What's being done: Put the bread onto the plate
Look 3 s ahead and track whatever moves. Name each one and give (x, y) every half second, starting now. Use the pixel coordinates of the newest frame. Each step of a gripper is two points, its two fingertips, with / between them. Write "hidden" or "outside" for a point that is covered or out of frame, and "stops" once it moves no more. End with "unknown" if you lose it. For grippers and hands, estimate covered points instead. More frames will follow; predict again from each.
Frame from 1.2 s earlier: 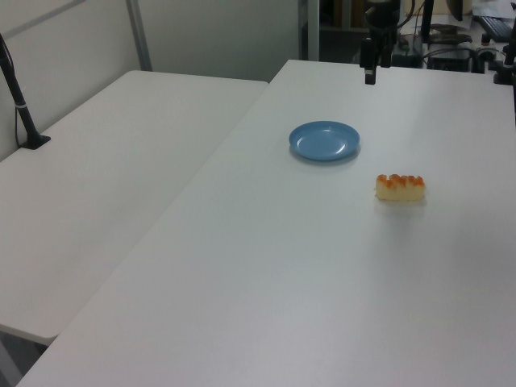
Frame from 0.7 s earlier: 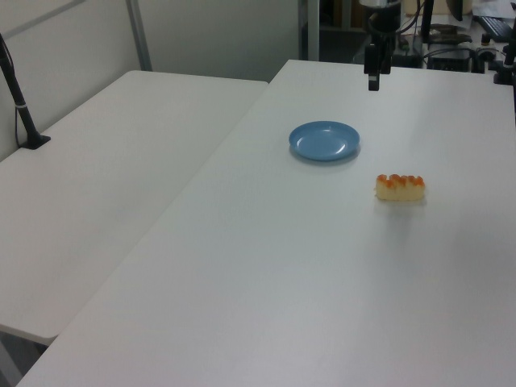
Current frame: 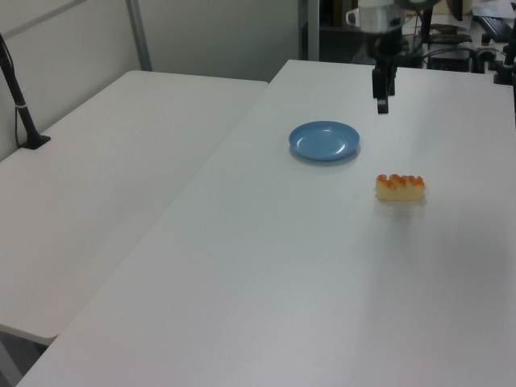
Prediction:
yellow bread with orange topping: (400, 188) (400, 188) (398, 185) (368, 149) (347, 121) (322, 131) (318, 134)
gripper: (390, 97)/(384, 114) (398, 161)/(398, 183) (400, 182)/(403, 203) (369, 151)/(367, 156) (348, 123)/(346, 128) (324, 133)/(318, 140) (327, 103)/(312, 120)

